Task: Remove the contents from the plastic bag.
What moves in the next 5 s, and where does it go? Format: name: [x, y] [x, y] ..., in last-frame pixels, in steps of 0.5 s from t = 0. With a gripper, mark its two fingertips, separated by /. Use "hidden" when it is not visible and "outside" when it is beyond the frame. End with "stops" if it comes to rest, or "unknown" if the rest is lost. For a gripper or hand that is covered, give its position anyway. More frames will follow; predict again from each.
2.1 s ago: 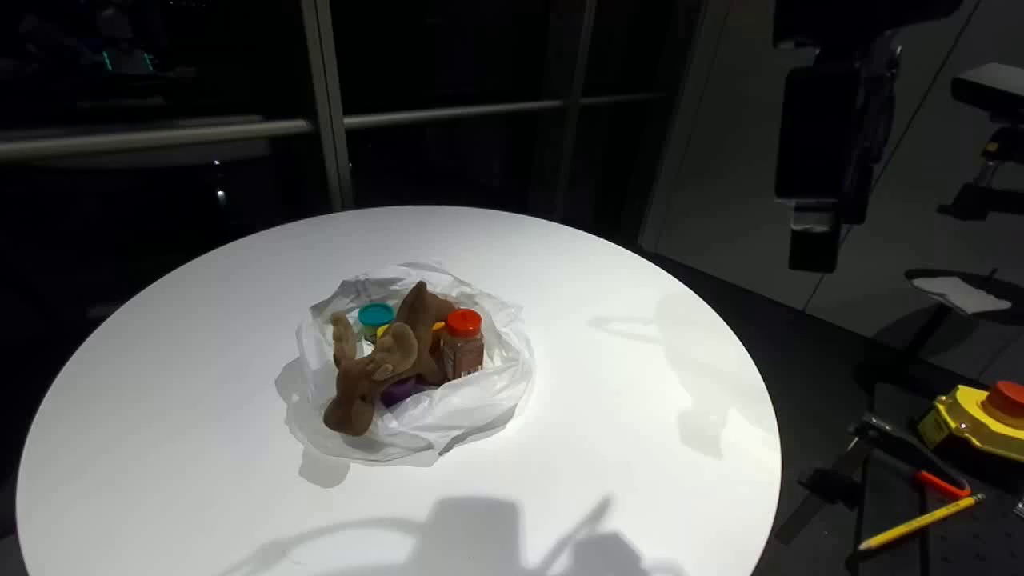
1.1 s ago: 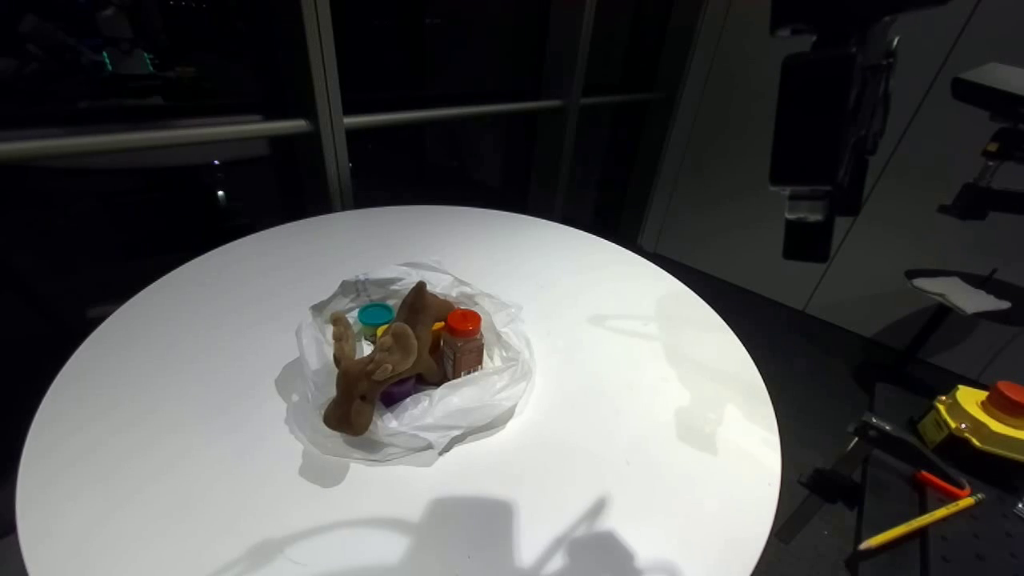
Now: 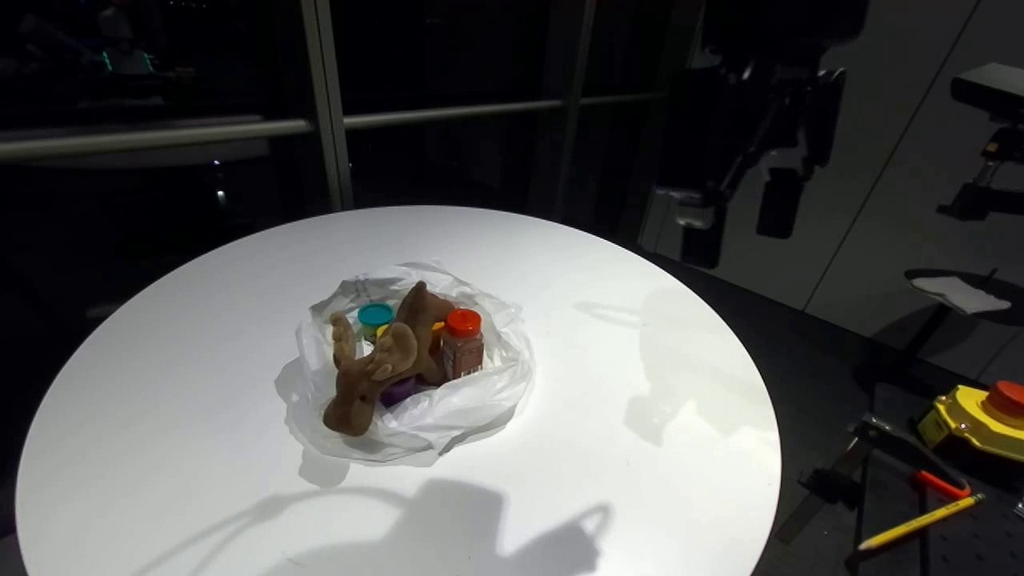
brown plush moose: [389, 355] [389, 355] [389, 355] [389, 355] [387, 357] [407, 320] [451, 238] [627, 278] [656, 344] [635, 384] [635, 384]
gripper: [771, 234]/[704, 262] [605, 296]/[505, 309] [487, 299]/[395, 305] [452, 310]/[377, 312] [436, 310]/[397, 310] [410, 285]/[396, 284] [484, 190]/[473, 189] [653, 235]/[642, 236] [681, 257]/[643, 265] [623, 239]/[546, 257] [537, 265]/[459, 276]

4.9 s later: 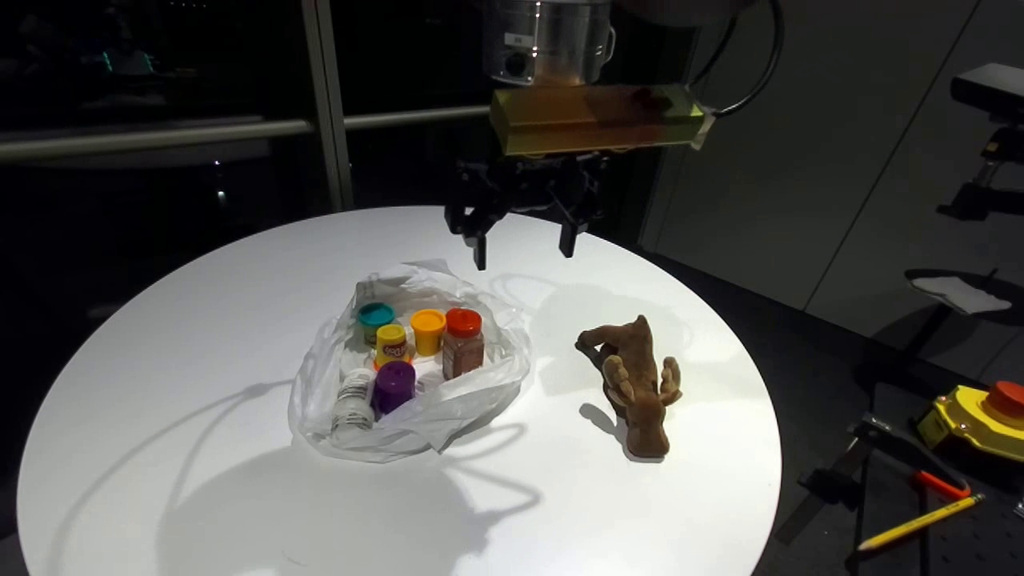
spice jar with red lid: [462, 346] [462, 346] [462, 346] [463, 346] [477, 337] [520, 304] [563, 271] [587, 261] [590, 279] [592, 291] [592, 292]
gripper: [561, 252]/[482, 264] [509, 309]/[441, 329] [493, 324]/[433, 351] [494, 313]/[441, 338] [483, 328]/[455, 342] [501, 271]/[470, 283] [593, 224]/[564, 231] [607, 238]/[579, 243] [617, 268]/[591, 273] [611, 278]/[584, 283] [624, 245]/[574, 249]

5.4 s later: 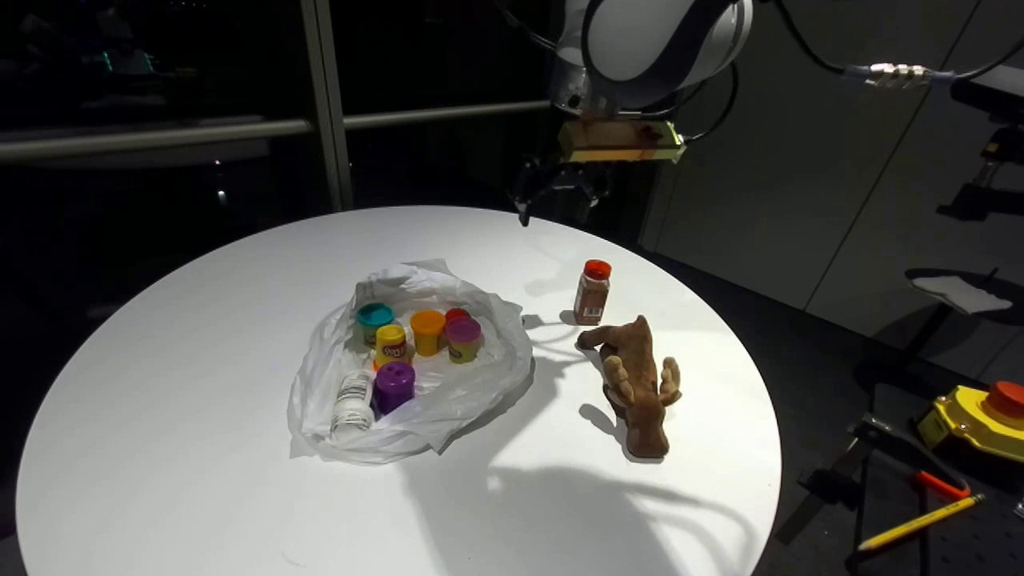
Play-Doh tub with pink lid: [462, 339] [462, 339] [462, 339] [462, 339] [462, 339] [468, 333] [497, 304] [525, 274] [556, 283] [582, 341] [573, 364]
gripper: [577, 219]/[524, 224] [508, 277]/[455, 300] [503, 316]/[457, 349] [500, 315]/[457, 345] [489, 316]/[447, 344] [478, 329]/[445, 352] [475, 320]/[454, 334] [504, 250]/[482, 261] [572, 285]/[552, 297] [590, 342]/[569, 355] [583, 363]/[556, 376]

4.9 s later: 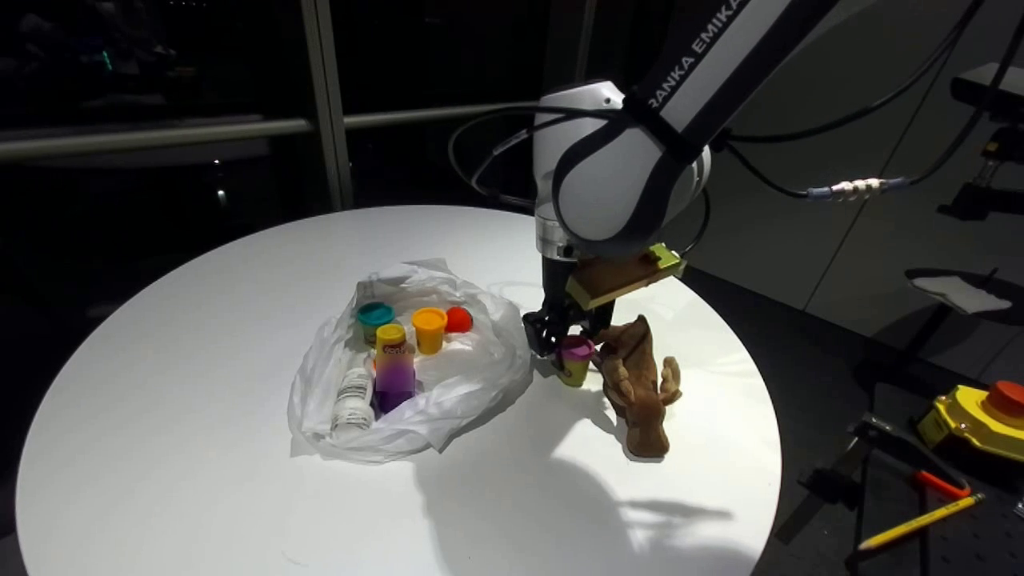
purple pencil sharpener: [395, 387] [395, 387] [395, 387] [395, 387] [395, 387] [395, 387] [398, 384] [404, 368] [455, 323] [523, 365] [592, 421]
gripper: [583, 358]/[560, 370] [584, 338]/[539, 360] [553, 288]/[499, 309] [497, 327]/[445, 361] [456, 357]/[406, 400] [434, 351]/[385, 390] [420, 361]/[383, 390] [416, 356]/[392, 377] [464, 303]/[440, 324] [556, 355]/[534, 382] [600, 403]/[576, 428]

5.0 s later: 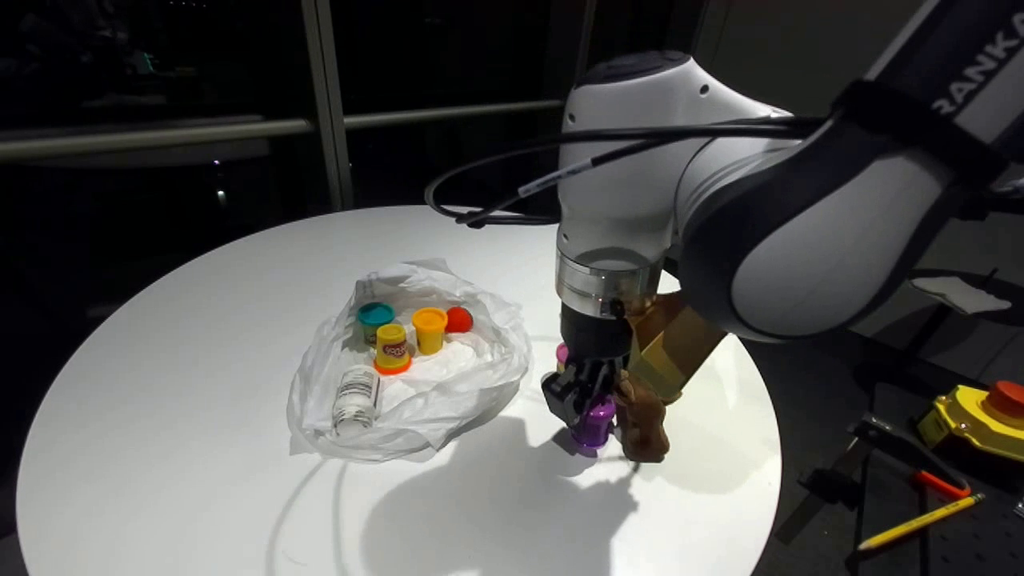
white pill bottle: [355, 402] [355, 402] [355, 402] [355, 402] [355, 402] [355, 402] [355, 402] [366, 400] [373, 399] [380, 399] [381, 398]
gripper: [600, 403]/[576, 428] [602, 402]/[570, 426] [579, 355]/[520, 389] [530, 350]/[462, 382] [464, 371]/[393, 393] [415, 372]/[337, 388] [408, 392]/[334, 407] [417, 373]/[347, 387] [439, 375]/[373, 390] [427, 371]/[356, 384] [427, 380]/[354, 392]

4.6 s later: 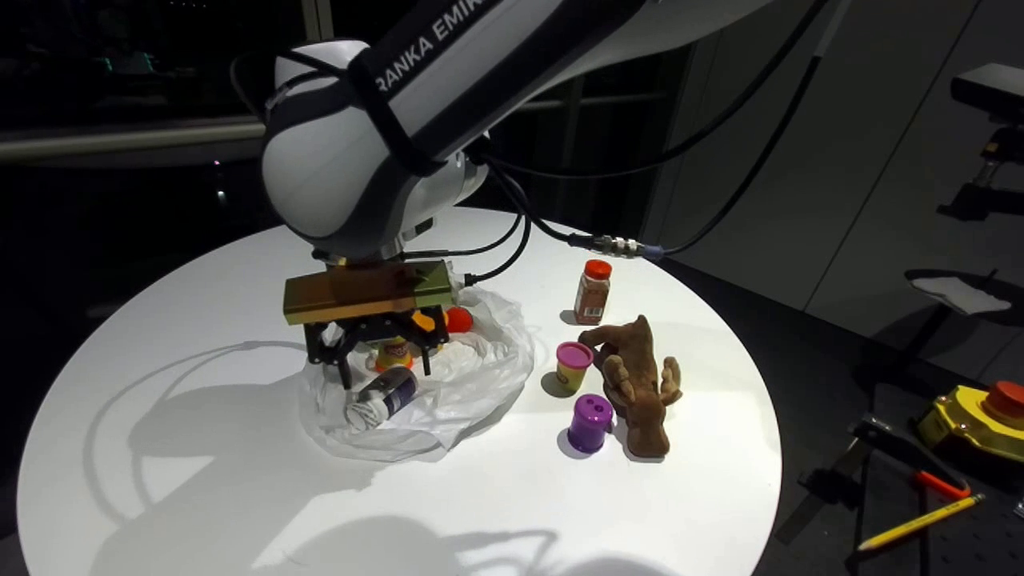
white pill bottle: [381, 398] [382, 398] [382, 397] [382, 397] [373, 374] [384, 350] [461, 398] [550, 482] [560, 478] stops
gripper: [426, 370]/[353, 383] [429, 385]/[356, 395] [418, 382]/[349, 382] [417, 387]/[364, 384] [406, 385]/[369, 382] [406, 320]/[365, 317] [472, 375]/[424, 378] [586, 471]/[544, 488] [577, 454]/[537, 471] [553, 404]/[477, 427] [468, 328]/[385, 345]

